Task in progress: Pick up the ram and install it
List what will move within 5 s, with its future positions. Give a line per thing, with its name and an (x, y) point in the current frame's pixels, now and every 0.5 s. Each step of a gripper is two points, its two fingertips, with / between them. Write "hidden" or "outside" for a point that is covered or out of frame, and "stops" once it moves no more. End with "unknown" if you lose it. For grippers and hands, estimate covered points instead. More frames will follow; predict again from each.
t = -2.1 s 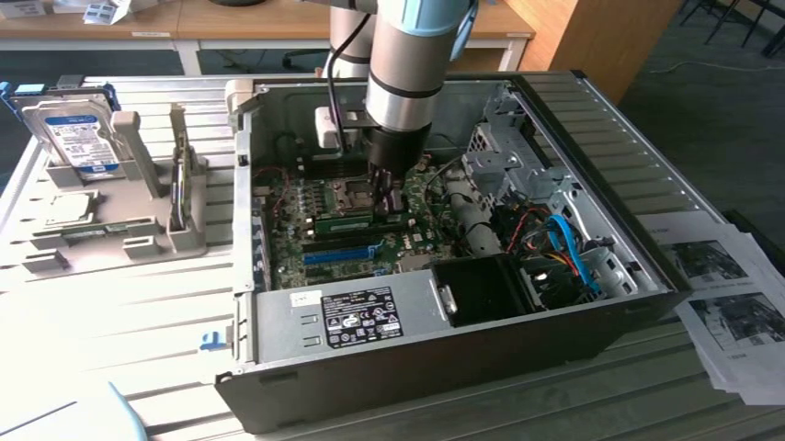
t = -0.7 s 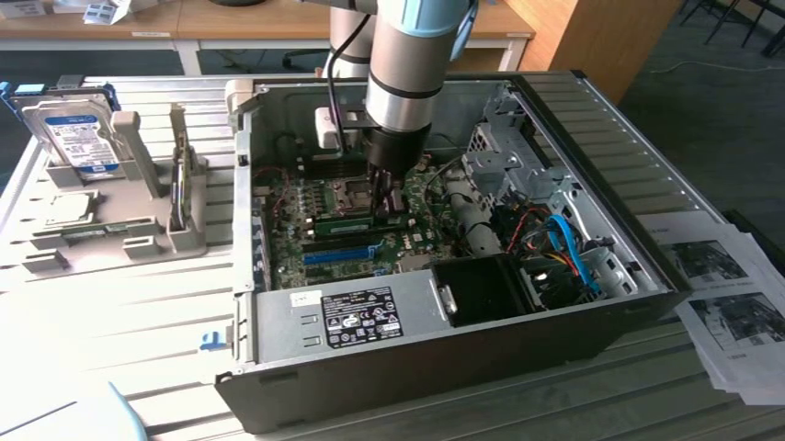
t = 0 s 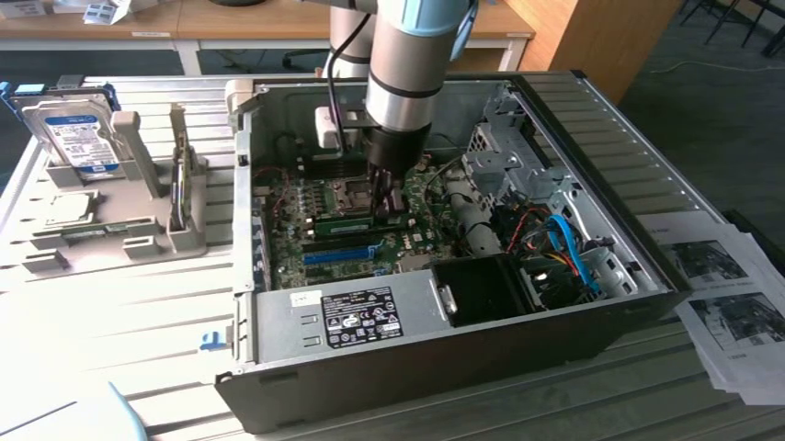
black robot gripper: (380, 225)/(379, 214) (380, 222)/(379, 211) (380, 217)/(379, 206) (381, 212)/(380, 201) (382, 205)/(381, 194) (384, 198)/(383, 187) (385, 192)/(384, 181) (386, 186)/(384, 175) (387, 180)/(385, 169) (388, 171)/(387, 160) (389, 164)/(387, 153)

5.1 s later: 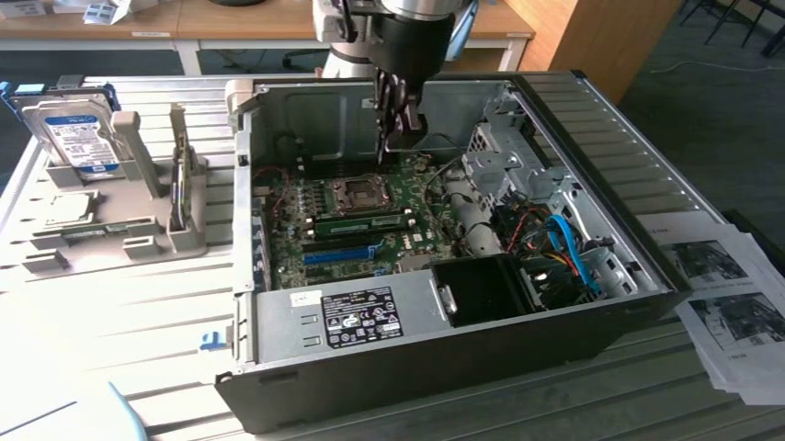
black robot gripper: (389, 163)/(388, 152) (390, 156)/(389, 145) (391, 152)/(390, 141) (391, 152)/(390, 141) (391, 151)/(390, 141) (391, 149)/(390, 143) (391, 148)/(390, 145) (391, 148)/(390, 145) (391, 148)/(391, 145) (396, 148)/(396, 144) (407, 148)/(407, 144)

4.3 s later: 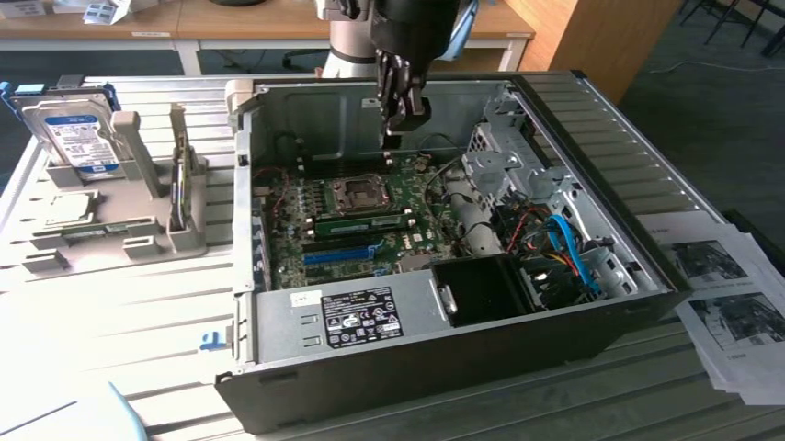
black robot gripper: (391, 148)/(391, 145) (403, 148)/(403, 144) (414, 147)/(414, 144) (420, 148)/(420, 145) (420, 152)/(420, 148) (419, 156)/(419, 152) (418, 161)/(418, 157) (417, 166)/(417, 162) (417, 171)/(417, 167) stops

